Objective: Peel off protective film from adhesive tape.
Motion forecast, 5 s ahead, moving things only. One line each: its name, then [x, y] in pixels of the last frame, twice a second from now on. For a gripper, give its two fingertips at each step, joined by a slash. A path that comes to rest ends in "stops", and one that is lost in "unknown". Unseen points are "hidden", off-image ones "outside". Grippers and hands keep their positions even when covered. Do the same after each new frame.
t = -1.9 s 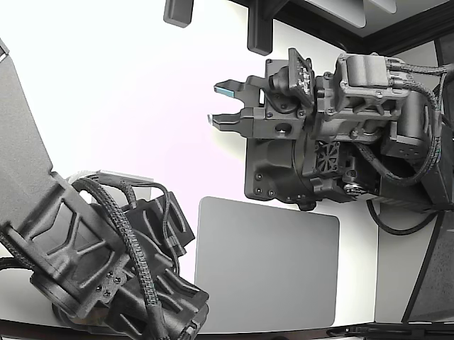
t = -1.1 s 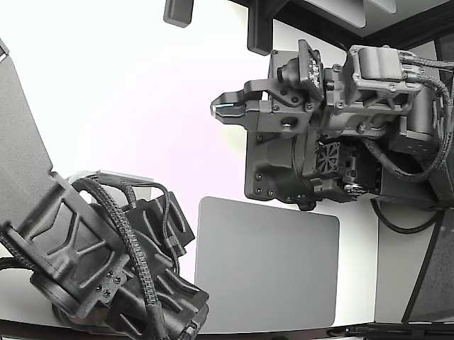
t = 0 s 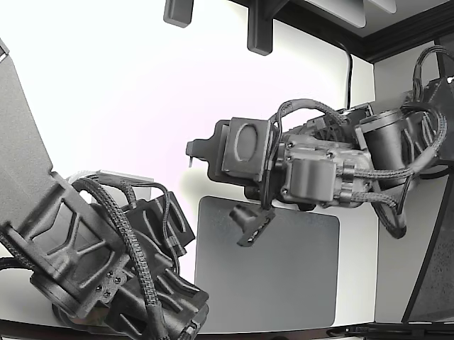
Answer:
right gripper: [187, 147]/[188, 152] [172, 159]/[173, 163] [166, 163]/[168, 168] [163, 167]/[165, 171] [160, 170]/[162, 174] stops

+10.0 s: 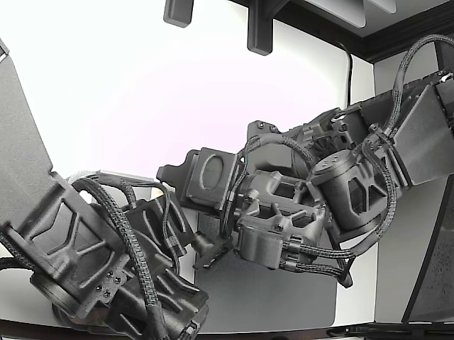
right gripper: [157, 172]/[159, 177] [156, 173]/[158, 178] [157, 174]/[159, 179] [158, 175]/[160, 180] [158, 177]/[160, 182] [159, 178]/[161, 183] [159, 180]/[161, 185] [160, 181]/[162, 186] stops

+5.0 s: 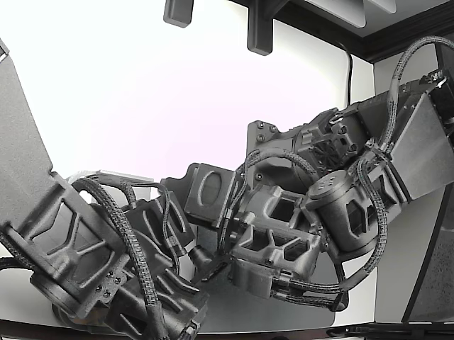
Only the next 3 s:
right gripper: [159, 184]/[161, 189] [162, 186]/[165, 191] [162, 186]/[165, 191] [173, 178]/[175, 183] [187, 128]/[187, 152] [211, 94]/[207, 127] [217, 85]/[211, 118]

